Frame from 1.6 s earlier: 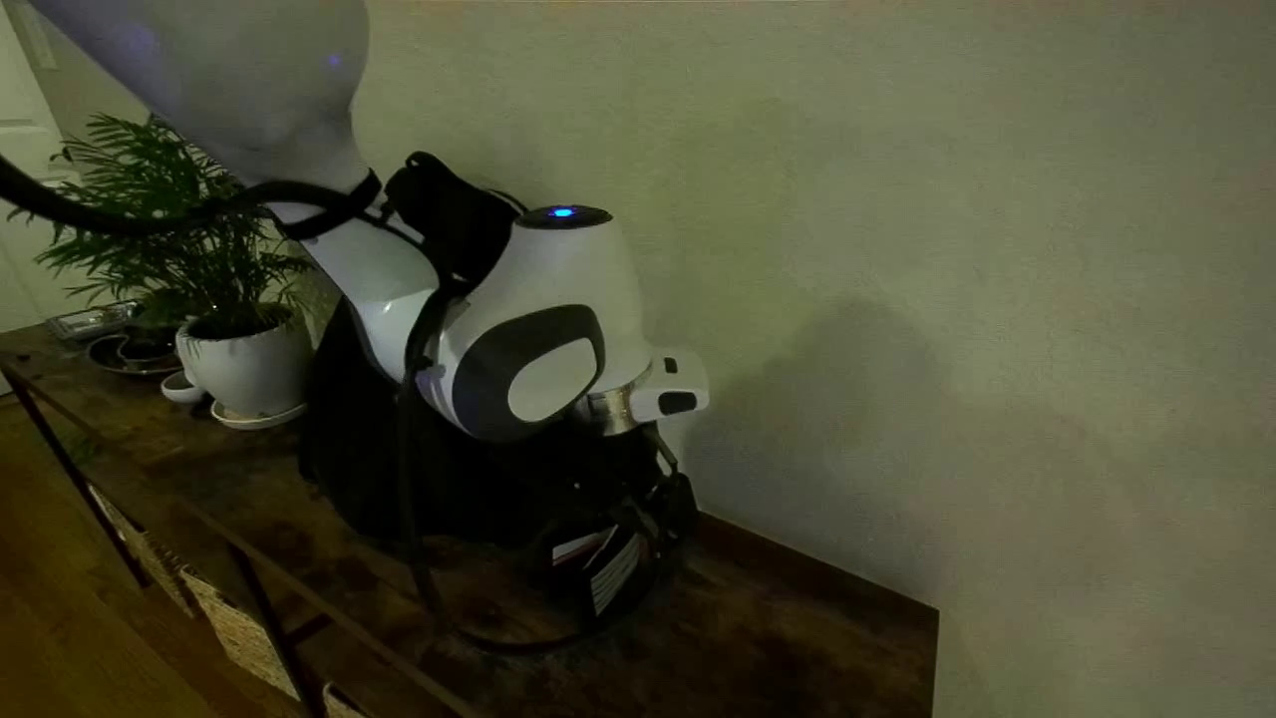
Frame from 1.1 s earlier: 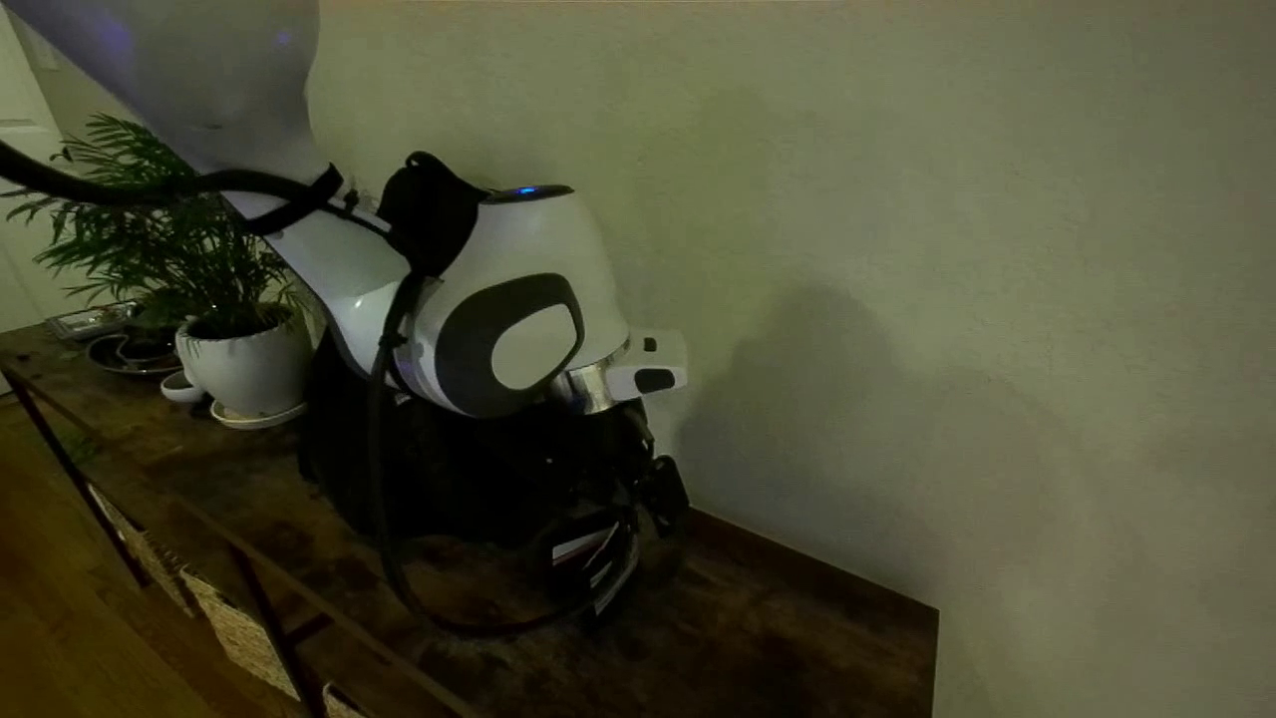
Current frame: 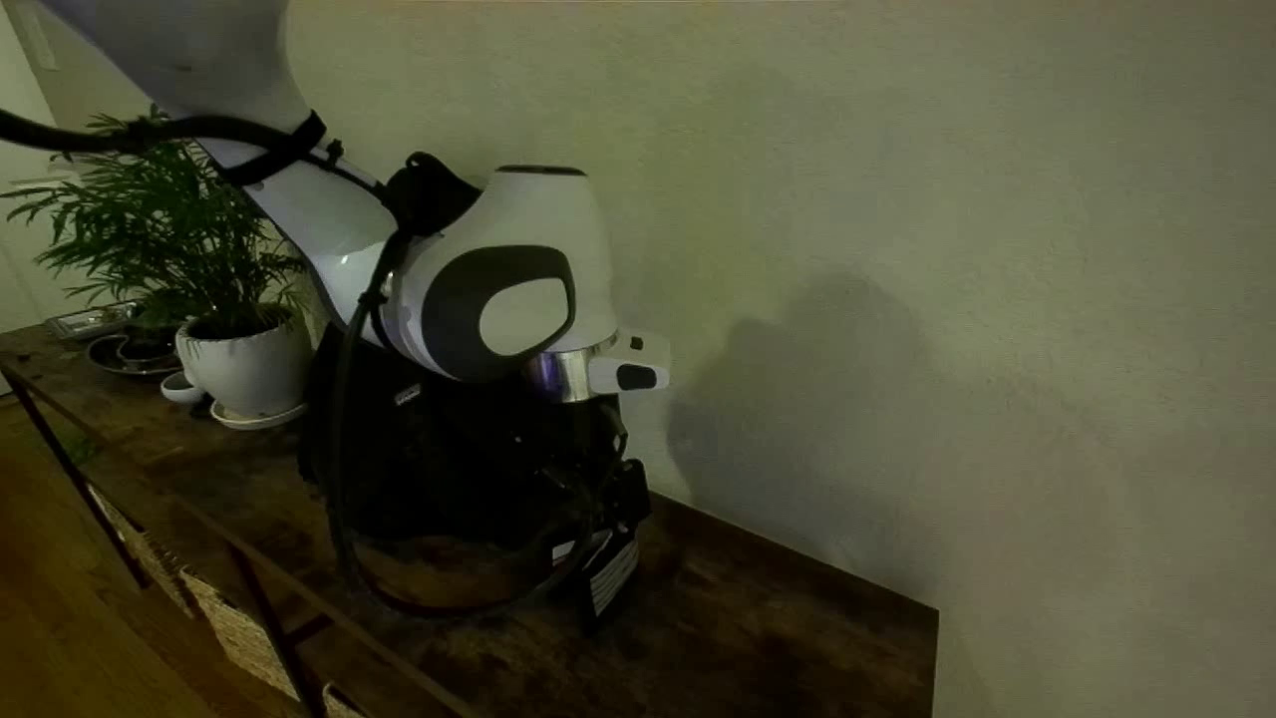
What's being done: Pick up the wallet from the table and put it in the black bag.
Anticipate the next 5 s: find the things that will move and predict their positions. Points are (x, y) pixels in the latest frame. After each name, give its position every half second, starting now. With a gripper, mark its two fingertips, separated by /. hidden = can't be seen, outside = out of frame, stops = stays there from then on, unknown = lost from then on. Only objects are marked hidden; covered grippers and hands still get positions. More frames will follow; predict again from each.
black two-finger gripper: (546, 531)/(616, 552) (542, 527)/(611, 549) (539, 523)/(607, 545) (545, 527)/(613, 548) (552, 540)/(620, 562) (559, 551)/(627, 573) stops

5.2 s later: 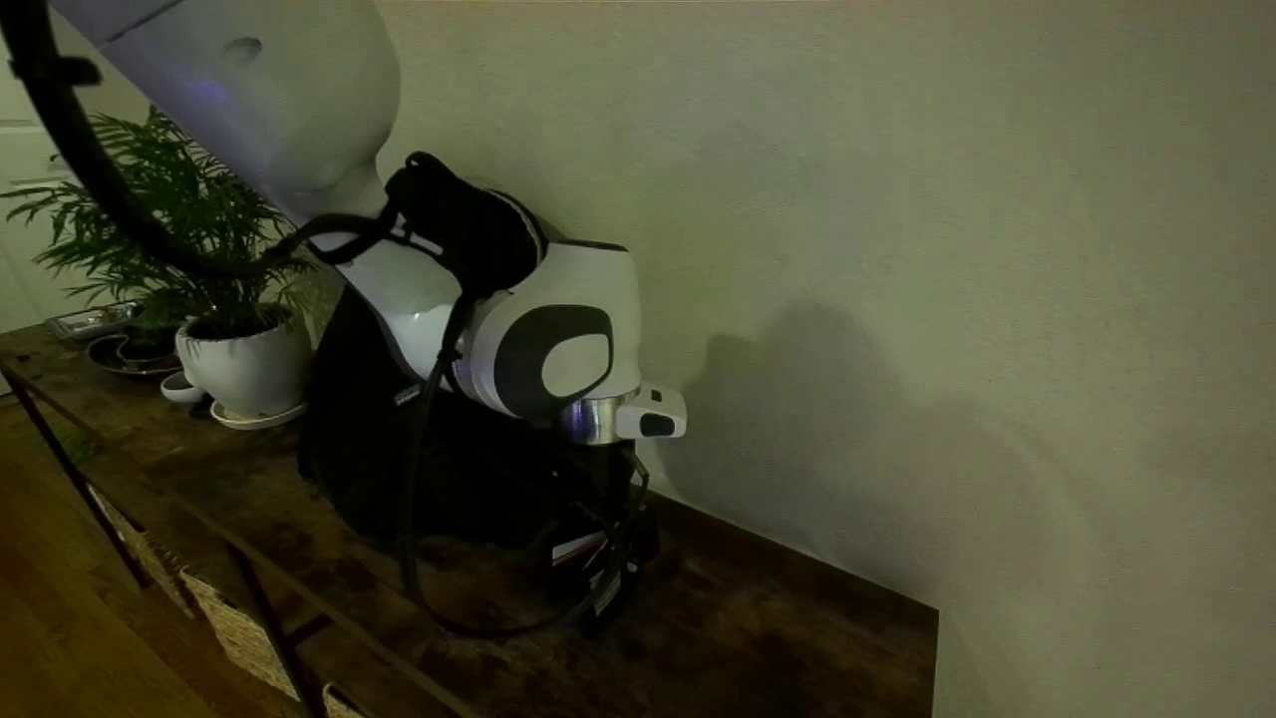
black wallet with cards: (596, 572) (596, 572) (592, 573) (588, 576) (581, 567) (576, 549) (577, 491) (575, 432) (568, 387) (555, 348) (535, 320)
black two-finger gripper: (560, 562)/(626, 584) (564, 568)/(609, 582) (570, 571)/(594, 579) (572, 572)/(594, 580) (564, 559)/(586, 567) (559, 537)/(581, 545) (563, 479)/(585, 485) (563, 418)/(585, 423) (557, 372)/(579, 376) (545, 331)/(567, 334) (525, 300)/(547, 302)

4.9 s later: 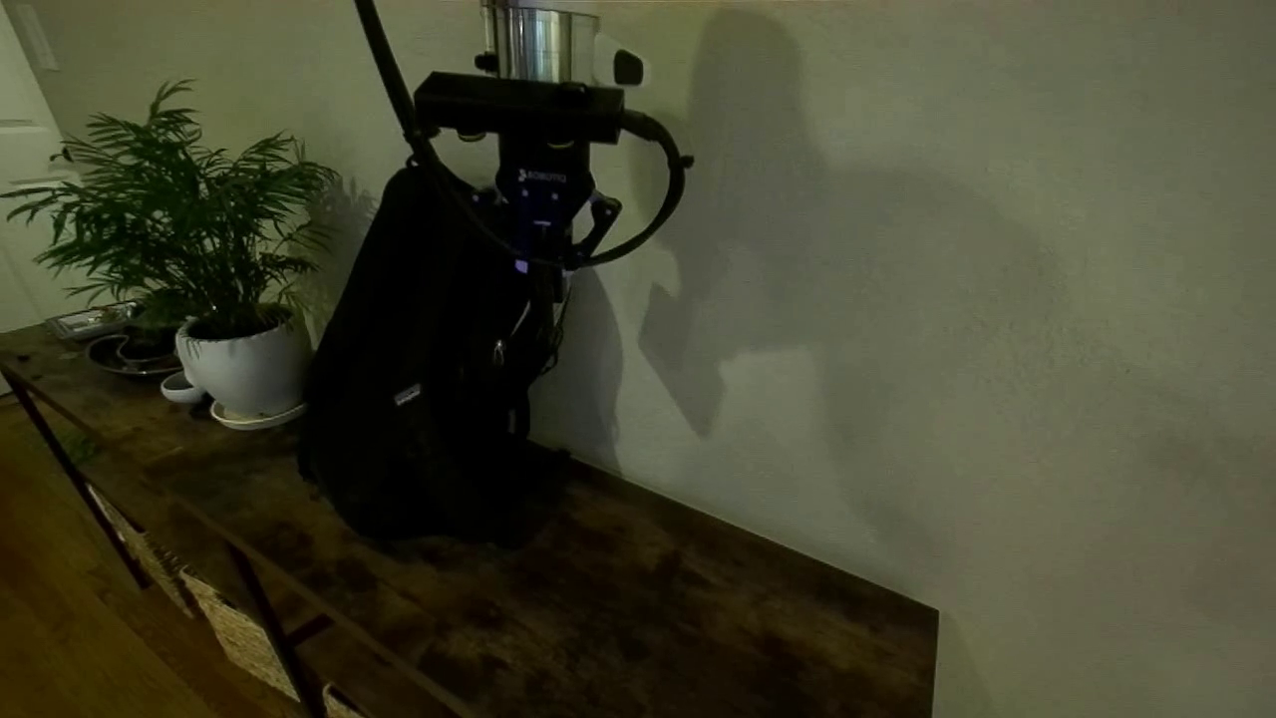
black wallet with cards: (538, 321) (514, 313) (491, 306) (486, 312) (497, 315) (516, 314) (524, 309) (516, 303) (508, 304) (504, 307) hidden
black two-finger gripper: (528, 301)/(550, 303) (503, 293)/(526, 294) (479, 286)/(503, 286) (474, 292)/(498, 292) (485, 297)/(509, 297) (506, 294)/(530, 293) (515, 290)/(539, 288) (507, 285)/(530, 283) (499, 285)/(523, 284) (494, 293)/(526, 294) (479, 319)/(549, 322)

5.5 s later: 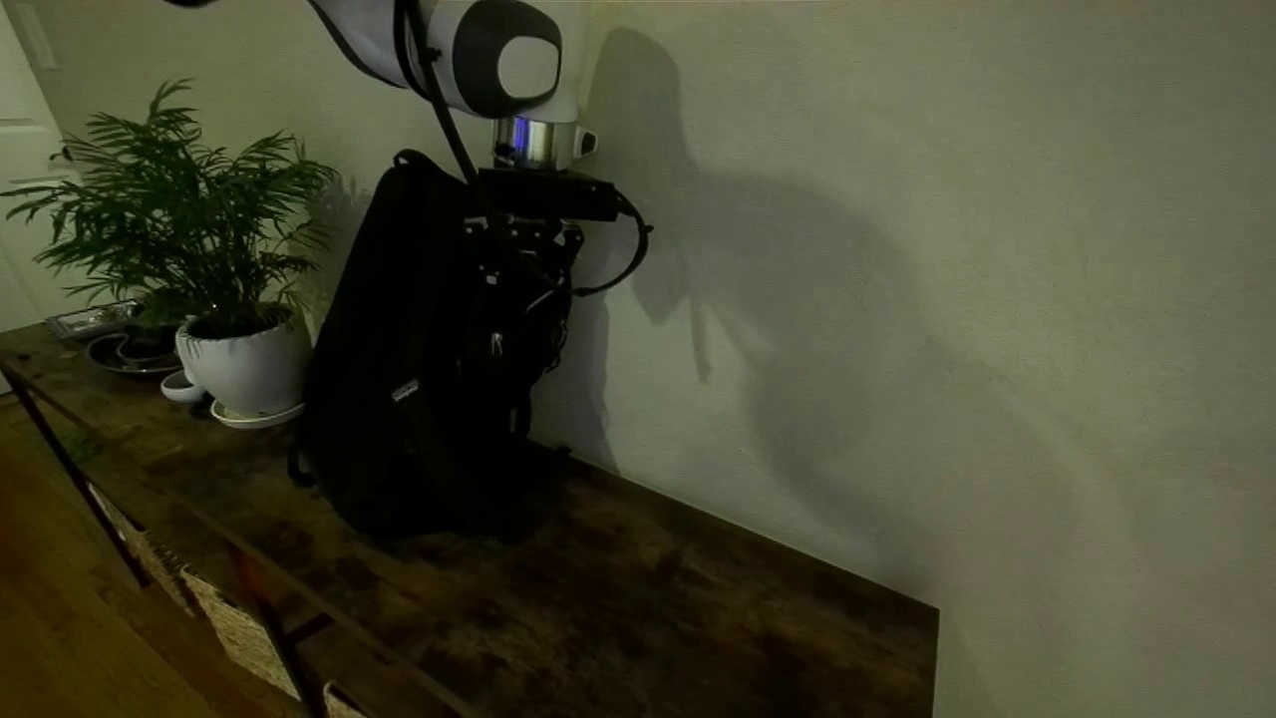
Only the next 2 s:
black two-finger gripper: (467, 319)/(554, 329) (453, 289)/(551, 305) (439, 259)/(547, 280) (450, 277)/(564, 301) (465, 301)/(584, 329)

